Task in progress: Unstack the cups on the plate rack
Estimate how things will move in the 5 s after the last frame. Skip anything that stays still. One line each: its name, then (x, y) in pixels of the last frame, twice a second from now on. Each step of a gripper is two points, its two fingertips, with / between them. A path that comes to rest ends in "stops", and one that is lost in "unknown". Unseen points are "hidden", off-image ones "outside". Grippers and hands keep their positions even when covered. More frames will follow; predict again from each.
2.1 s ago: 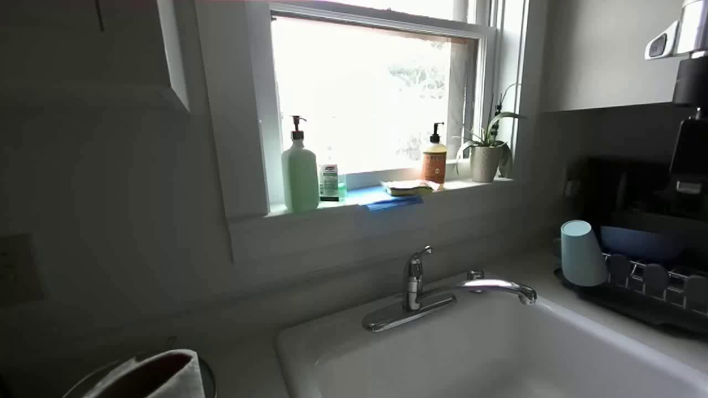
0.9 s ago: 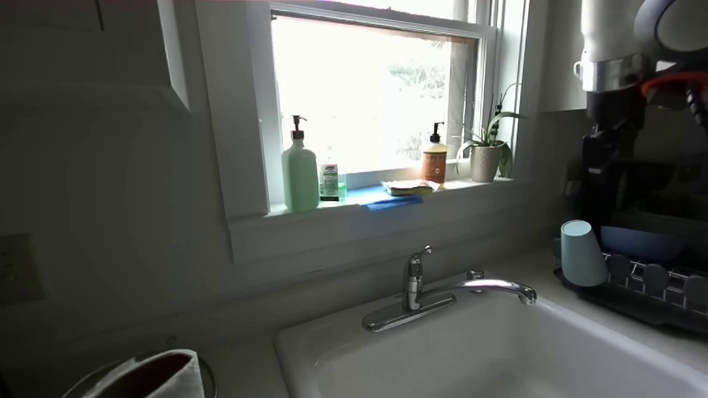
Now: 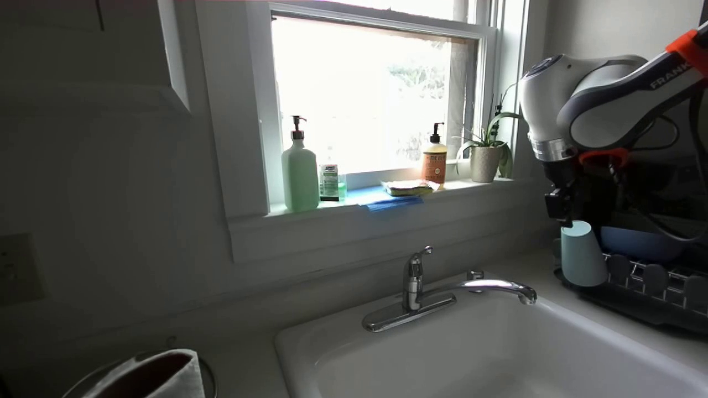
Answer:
light blue cup: (582, 254) (582, 254) (582, 254) (582, 254) (581, 251) (578, 246) (577, 240) (576, 235) (575, 227) (575, 216) (575, 206)
gripper: (586, 201)/(568, 225) (588, 215)/(571, 240) (588, 217)/(572, 241) (587, 223)/(575, 240) (583, 221)/(572, 238) (578, 215)/(565, 231) (580, 208)/(565, 225) (580, 205)/(564, 221) (578, 197)/(562, 213) (580, 188)/(563, 204) (583, 179)/(565, 195)

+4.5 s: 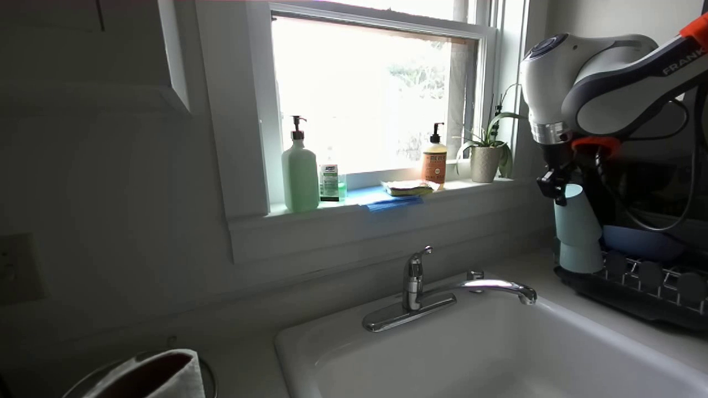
light blue cup: (575, 216) (575, 205) (580, 198) (621, 215) (679, 228) (689, 242) (686, 254) (684, 266) (680, 273) (686, 296) (686, 297)
light blue cup: (580, 244) (581, 254) (582, 262) stops
gripper: (580, 187)/(563, 203) (583, 179)/(565, 195) (586, 166)/(565, 179) (632, 180)/(609, 192) (690, 189)/(668, 204) (703, 207)/(680, 221) (696, 220)/(673, 234) (691, 229)/(667, 242) (686, 238)/(662, 250) (695, 236)/(663, 255) (701, 212)/(667, 231)

